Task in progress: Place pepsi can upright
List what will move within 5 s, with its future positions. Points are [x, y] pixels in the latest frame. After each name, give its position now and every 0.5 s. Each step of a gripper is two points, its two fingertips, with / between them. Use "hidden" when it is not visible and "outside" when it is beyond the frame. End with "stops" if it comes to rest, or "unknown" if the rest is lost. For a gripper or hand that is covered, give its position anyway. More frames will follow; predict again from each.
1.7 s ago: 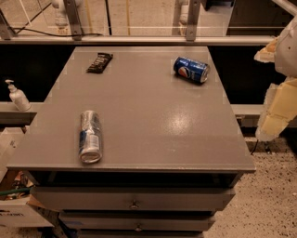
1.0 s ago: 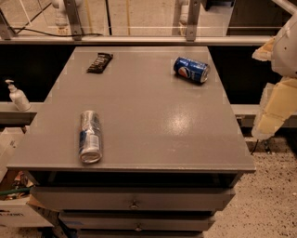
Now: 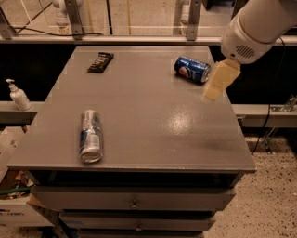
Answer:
blue Pepsi can: [192, 70] [192, 70] [192, 70] [192, 70] [192, 70] [192, 70] [194, 68] [198, 64] [202, 60] [200, 58] [189, 56]
robot gripper: [207, 100]/[226, 49] [192, 92]/[211, 48] [178, 85]/[196, 46] [178, 82]/[194, 49] [177, 83]/[193, 52] [175, 85]/[190, 55] [180, 79]/[191, 58] [187, 71]/[194, 57] [189, 66]/[196, 52] [185, 62]/[192, 49] [174, 58]/[181, 46]

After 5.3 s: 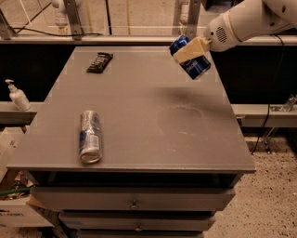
blue Pepsi can: [190, 57] [188, 60] [189, 62] [190, 59] [185, 56] [185, 57] [184, 58] [187, 64] [188, 73] [190, 75] [192, 77]
robot gripper: [175, 59]/[182, 47] [174, 60]/[181, 48] [176, 60]/[182, 49] [178, 55]/[184, 47] [175, 52]/[181, 46] [175, 53]/[182, 46] [175, 58]/[182, 46] [178, 65]/[185, 52] [180, 74]/[187, 62] [182, 76]/[189, 64] [184, 78]/[192, 66]

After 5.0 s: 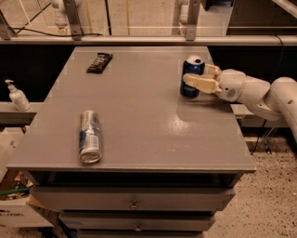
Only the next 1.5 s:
robot gripper: [184, 78]/[192, 66] [187, 81]/[198, 63] [194, 90]/[211, 53] [214, 85]/[232, 41]

